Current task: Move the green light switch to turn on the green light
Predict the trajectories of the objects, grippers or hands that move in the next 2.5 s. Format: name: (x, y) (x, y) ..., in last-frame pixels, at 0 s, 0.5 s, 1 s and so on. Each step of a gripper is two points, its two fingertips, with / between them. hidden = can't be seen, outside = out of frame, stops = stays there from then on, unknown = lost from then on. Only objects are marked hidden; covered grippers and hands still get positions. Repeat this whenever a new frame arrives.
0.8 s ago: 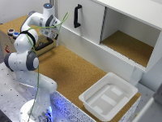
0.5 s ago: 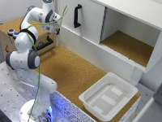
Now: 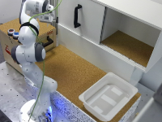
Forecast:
gripper: (47, 22)/(38, 21) (39, 19)/(29, 19) (30, 20)/(20, 21) (26, 23)/(22, 24) (26, 27)/(26, 27) (25, 30)/(25, 30)

